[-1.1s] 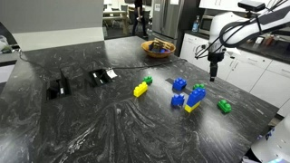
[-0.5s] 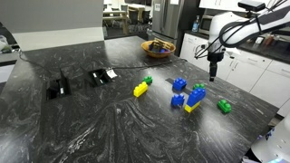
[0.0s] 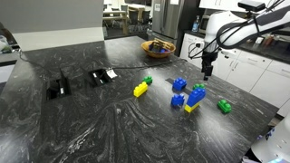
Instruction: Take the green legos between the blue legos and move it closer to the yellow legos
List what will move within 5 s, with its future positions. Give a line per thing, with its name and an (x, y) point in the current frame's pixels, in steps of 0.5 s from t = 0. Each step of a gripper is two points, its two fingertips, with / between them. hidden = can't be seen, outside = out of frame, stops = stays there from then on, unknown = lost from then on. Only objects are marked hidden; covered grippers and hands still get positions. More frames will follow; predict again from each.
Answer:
green lego block: (199, 87) (199, 87) (199, 87) (199, 87) (199, 88) (198, 86) (198, 78) (189, 64) (170, 58) (151, 62) (144, 69)
gripper: (203, 72)/(206, 80) (198, 80)/(205, 88) (198, 80)/(205, 87) (198, 81)/(203, 89) (198, 84)/(201, 89) (198, 86)/(199, 89) (198, 78)/(199, 81) (191, 61)/(191, 64) (168, 56)/(168, 60) (149, 61)/(150, 65) (144, 67)/(145, 71)

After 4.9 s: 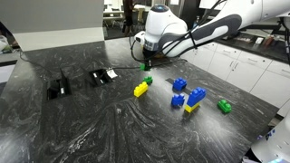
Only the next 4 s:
green lego block: (145, 67) (141, 73) (138, 79) (137, 84) (138, 86) stops
gripper: (145, 66)/(146, 70) (140, 70)/(141, 74) (136, 78)/(138, 81) (136, 81)/(138, 85) (136, 83)/(139, 86) (136, 83)/(139, 87) (135, 82)/(142, 89) (134, 76)/(141, 84) (139, 69)/(146, 77)

